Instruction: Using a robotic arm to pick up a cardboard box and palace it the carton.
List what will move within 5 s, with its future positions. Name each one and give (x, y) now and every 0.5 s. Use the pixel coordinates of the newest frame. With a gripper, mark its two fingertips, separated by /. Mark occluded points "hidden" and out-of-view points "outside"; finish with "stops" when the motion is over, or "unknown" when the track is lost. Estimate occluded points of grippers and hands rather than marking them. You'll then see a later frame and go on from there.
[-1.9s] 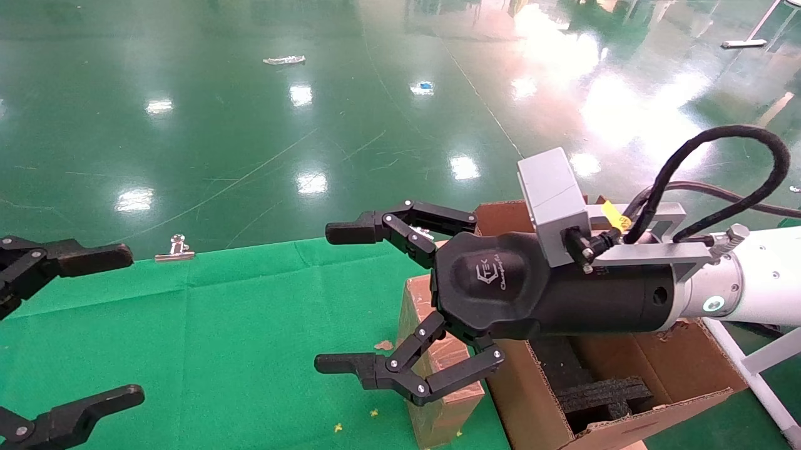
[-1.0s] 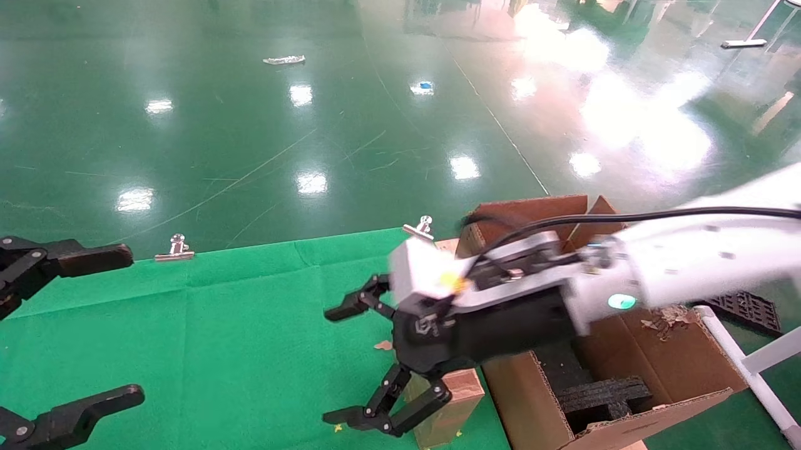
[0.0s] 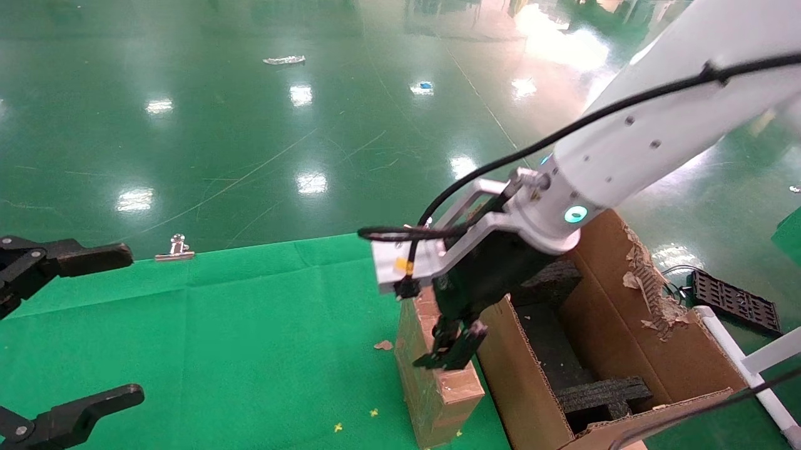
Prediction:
small taped cardboard box: (437, 361) (437, 361) (437, 361) (437, 361) (439, 360) (455, 326) (491, 240) (527, 154) (558, 131) (583, 200) (608, 270)
robot's left gripper: (63, 442)/(53, 312) (63, 442)/(53, 312) (63, 442)/(53, 312) (63, 442)/(53, 312) (63, 442)/(53, 312) (64, 440)/(54, 312) (74, 423)/(66, 320) (87, 390)/(82, 341) (90, 370)/(88, 357) (90, 370)/(88, 357) (87, 391)/(82, 340)
robot's right gripper: (420, 373)/(404, 311) (460, 379)/(443, 320) (452, 357)/(453, 299) (423, 347)/(458, 311) (420, 363)/(458, 330) (426, 371)/(460, 339) (429, 362)/(452, 340) (444, 217)/(454, 209) (583, 177)/(592, 173) (616, 260)/(625, 257) (624, 291)/(634, 288)

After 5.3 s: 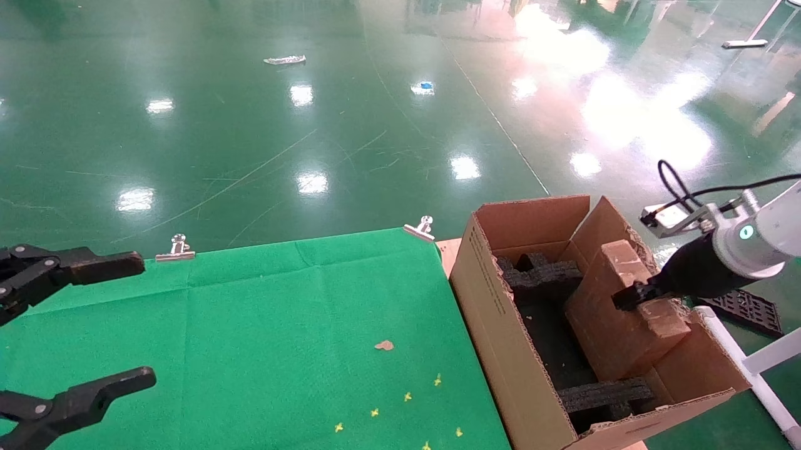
small taped cardboard box: (623, 312) (612, 320) (606, 324) (596, 330) (579, 340) stops
robot's left gripper: (80, 411)/(73, 327) (67, 436)/(58, 314) (63, 442)/(53, 312) stops
robot's right gripper: (619, 308)/(628, 306) (604, 323)/(612, 321) (605, 322)/(612, 320) (602, 318)/(616, 314) (585, 243)/(613, 234) (582, 136)/(619, 120) (509, 157)/(542, 134) (426, 210)/(450, 174) (365, 270)/(381, 214) (335, 339)/(341, 251) (335, 375)/(337, 269)

